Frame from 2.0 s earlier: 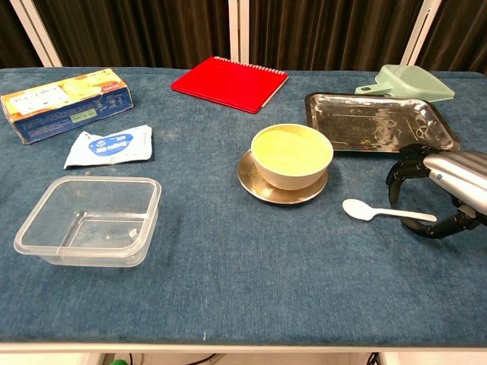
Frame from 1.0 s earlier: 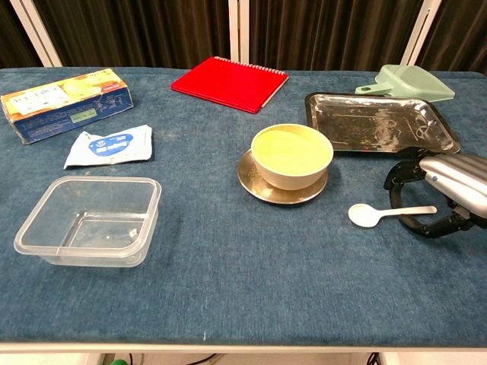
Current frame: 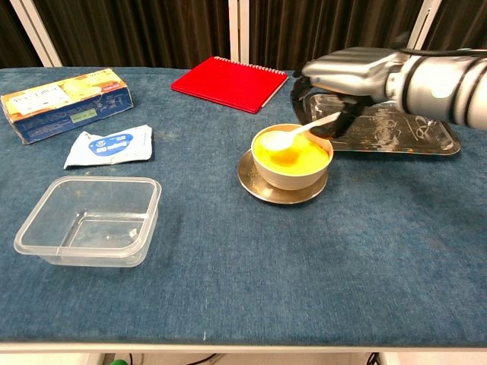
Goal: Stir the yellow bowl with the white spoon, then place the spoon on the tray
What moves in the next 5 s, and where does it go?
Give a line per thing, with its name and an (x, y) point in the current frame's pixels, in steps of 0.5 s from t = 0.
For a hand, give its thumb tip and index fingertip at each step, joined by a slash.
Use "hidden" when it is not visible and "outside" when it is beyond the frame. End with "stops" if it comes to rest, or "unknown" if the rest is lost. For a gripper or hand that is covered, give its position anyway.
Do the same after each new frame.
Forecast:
white plastic spoon: (297, 132) (292, 141) (290, 143) (289, 143) (289, 139) (296, 118) (303, 103) (299, 113) (286, 129) (289, 132) (298, 114)
five-fingered robot hand: (313, 131)/(307, 124) (312, 140)/(298, 130) (308, 142)/(296, 131) (304, 141)/(297, 134) (302, 136)/(297, 130) (309, 112)/(304, 106) (317, 92)/(311, 87) (309, 96)/(302, 91) (294, 114)/(287, 109) (299, 120)/(291, 114) (311, 105)/(304, 100)

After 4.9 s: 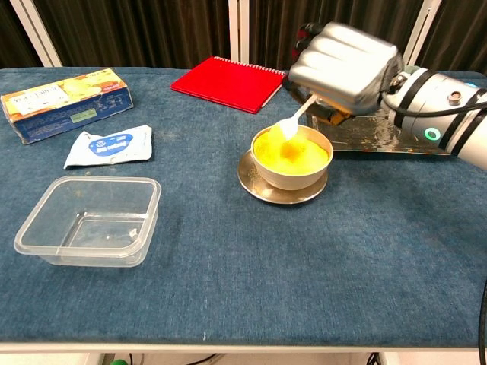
white plastic spoon: (298, 116) (299, 109) (291, 128) (279, 138) (291, 118) (298, 113) (282, 120) (282, 108) (284, 116) (277, 113) (290, 111)
five-fingered robot hand: (312, 108)/(305, 102) (308, 95)/(301, 90) (298, 113)/(290, 109) (288, 121)/(280, 116) (305, 108)/(298, 102) (314, 104)/(306, 98) (288, 103)/(280, 100) (286, 92)/(277, 90) (288, 99)/(279, 97) (283, 96)/(275, 94) (302, 95)/(294, 90)

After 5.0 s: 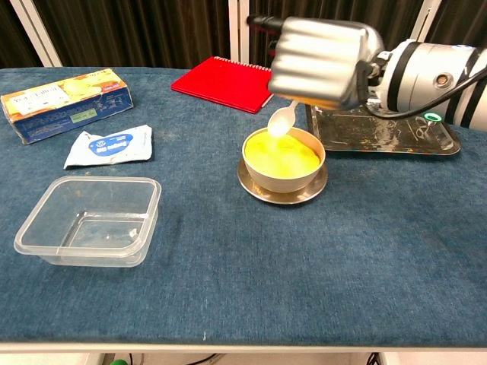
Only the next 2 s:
white plastic spoon: (290, 111) (339, 81) (377, 121) (374, 134) (373, 141)
five-fingered robot hand: (302, 95)/(294, 90) (358, 81)/(352, 71) (392, 125)/(389, 116) (422, 119)/(409, 90) (441, 115)/(421, 75)

